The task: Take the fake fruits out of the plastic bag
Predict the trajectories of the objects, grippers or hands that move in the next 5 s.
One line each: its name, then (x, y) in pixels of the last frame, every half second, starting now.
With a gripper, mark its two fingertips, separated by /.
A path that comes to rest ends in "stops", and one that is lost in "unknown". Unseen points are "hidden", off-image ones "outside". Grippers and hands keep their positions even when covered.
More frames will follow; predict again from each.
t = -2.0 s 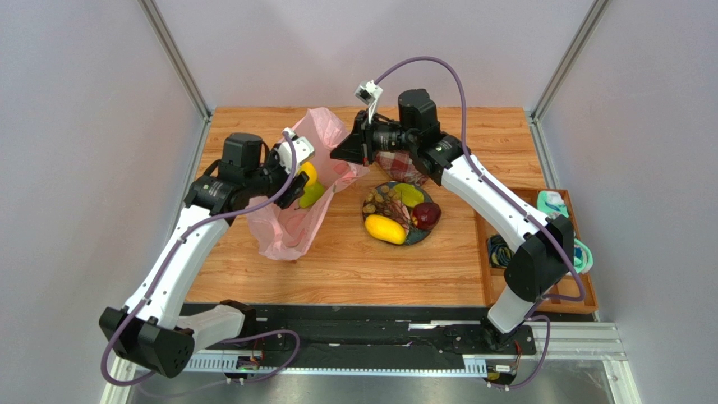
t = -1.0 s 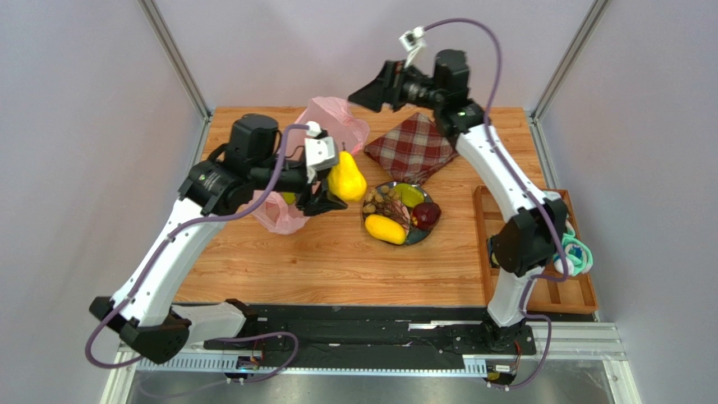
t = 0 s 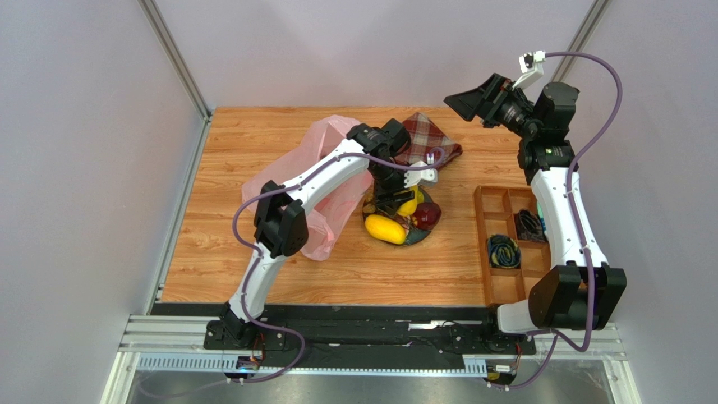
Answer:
robot's left gripper: (396, 200)/(395, 216) (399, 197)/(399, 213) (396, 203)/(396, 221) (398, 193)/(400, 217) (363, 180)/(368, 208) (297, 185)/(312, 205) (279, 202)/(298, 229) (315, 244)/(329, 260) (322, 223)/(343, 241) (343, 223)/(344, 225) (311, 210)/(311, 210)
robot's right gripper: (448, 97)/(466, 101) (450, 98)/(467, 103) (450, 96)/(467, 102) (449, 100)/(466, 106) (436, 107)/(454, 108) (372, 160)/(385, 141) (355, 188)/(363, 163) (356, 212)/(365, 191) (346, 202)/(358, 189) (354, 187)/(368, 175) (332, 192)/(334, 188)

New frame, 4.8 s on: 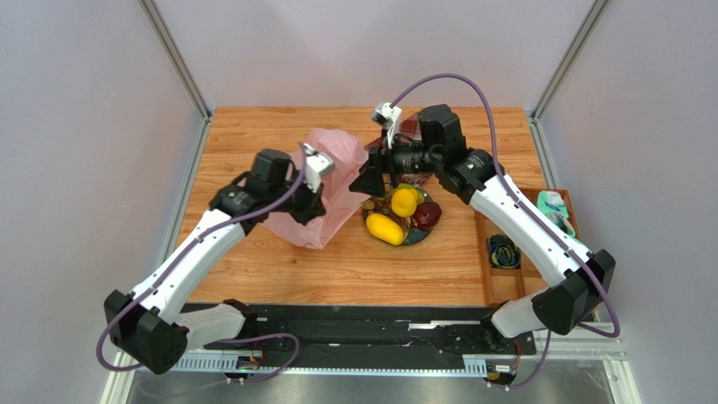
pink plastic bag: (316, 189) (317, 192) (308, 215) (294, 224) (287, 227) (293, 228) (301, 224) (287, 191) (272, 159) (271, 160) (273, 165)
green pear: hidden (298, 193) (292, 214) (293, 243) (295, 252) (298, 232) (322, 202) (371, 202) (393, 212) stops
robot's left gripper: (326, 212)/(326, 212) (305, 218)/(305, 218) (275, 240)/(275, 240) (260, 258)/(260, 258) (263, 259)/(263, 259) (267, 255)/(267, 255) (273, 239)/(273, 239) (262, 150)/(262, 150) (233, 136)/(233, 136) (244, 153)/(244, 153) (246, 160)/(246, 160)
robot's right gripper: (349, 188)/(359, 172) (323, 194)/(323, 194) (307, 222)/(307, 222) (271, 236)/(288, 222) (268, 251)/(291, 232) (285, 253)/(297, 237) (286, 217)/(290, 195) (373, 204)/(381, 178) (370, 212)/(381, 191) (371, 203)/(384, 184) (374, 208)/(387, 189)

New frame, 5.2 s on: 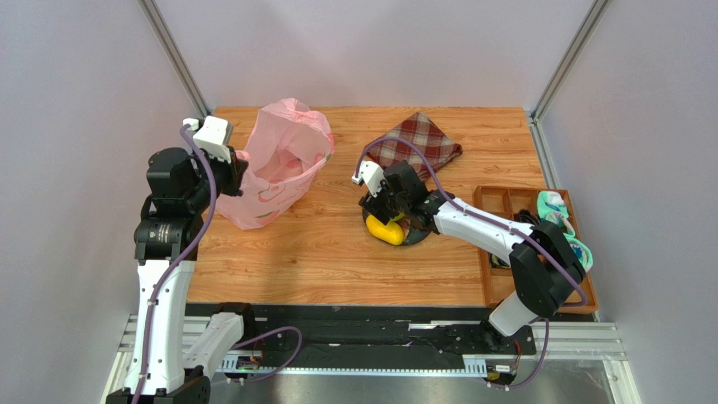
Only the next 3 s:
pink plastic bag: (274, 166) (275, 167) (277, 170) (279, 173) (283, 181) (296, 194) (305, 202)
robot's left gripper: (246, 161)/(246, 161) (251, 163)/(251, 163) (254, 161)/(254, 161) (242, 140)/(265, 147) (243, 121)/(277, 145) (285, 210)/(306, 231) (282, 194)/(304, 214)
robot's right gripper: (375, 210)/(387, 191) (368, 213)/(386, 187) (361, 208)/(380, 183) (366, 178)/(390, 155) (419, 154)/(453, 147) (446, 201)/(481, 192) (437, 189)/(471, 180)

